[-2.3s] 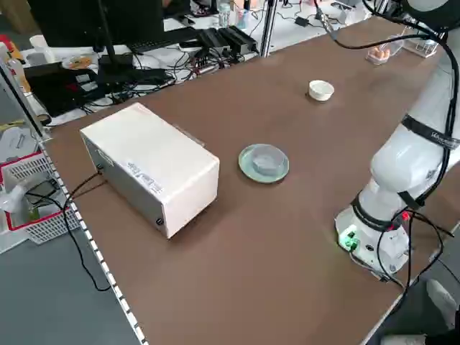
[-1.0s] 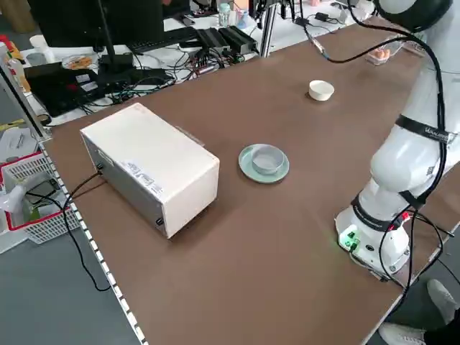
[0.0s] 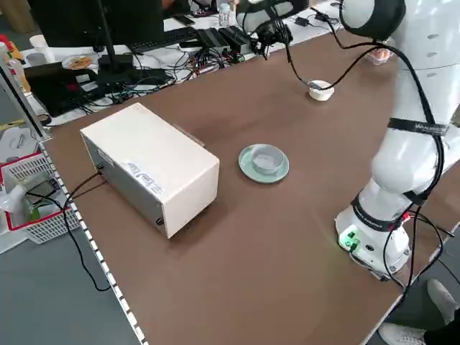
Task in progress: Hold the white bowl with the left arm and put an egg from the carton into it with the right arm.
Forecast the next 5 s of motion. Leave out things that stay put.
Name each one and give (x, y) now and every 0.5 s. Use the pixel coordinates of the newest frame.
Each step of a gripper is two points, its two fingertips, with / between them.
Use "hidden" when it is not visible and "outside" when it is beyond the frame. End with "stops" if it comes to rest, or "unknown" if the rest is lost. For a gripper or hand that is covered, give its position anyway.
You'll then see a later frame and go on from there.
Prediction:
left gripper: (265, 60)/(285, 47) (276, 67)/(292, 56) (286, 74)/(299, 64) (297, 81)/(306, 73) (304, 88)/(312, 78) (311, 94)/(318, 83) (314, 96)/(321, 85) (316, 96)/(322, 86) (317, 96)/(322, 86) stops

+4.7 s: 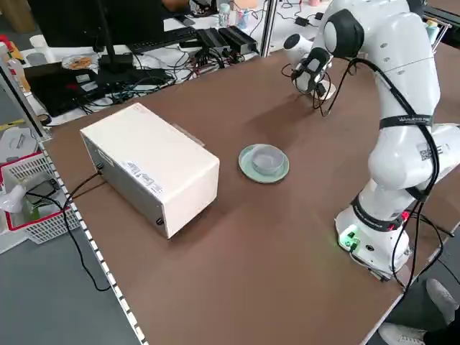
left gripper: (319, 94)/(322, 87) (319, 94)/(322, 87) (320, 94)/(322, 87) (320, 93)/(322, 88) (319, 93)/(322, 87) (319, 93)/(322, 87) (308, 88)/(313, 84) (288, 78)/(298, 80) (269, 68)/(283, 75) (256, 57)/(277, 66) (248, 46)/(276, 55)

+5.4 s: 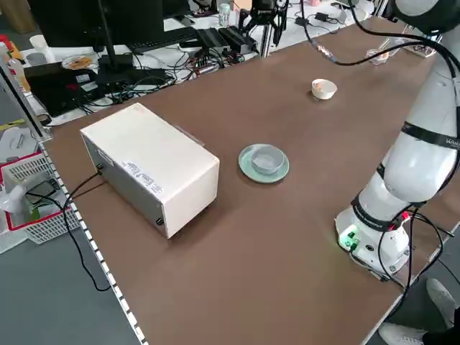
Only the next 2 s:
left gripper: (241, 37)/(276, 45) (247, 24)/(283, 26) (251, 14)/(289, 10) stops

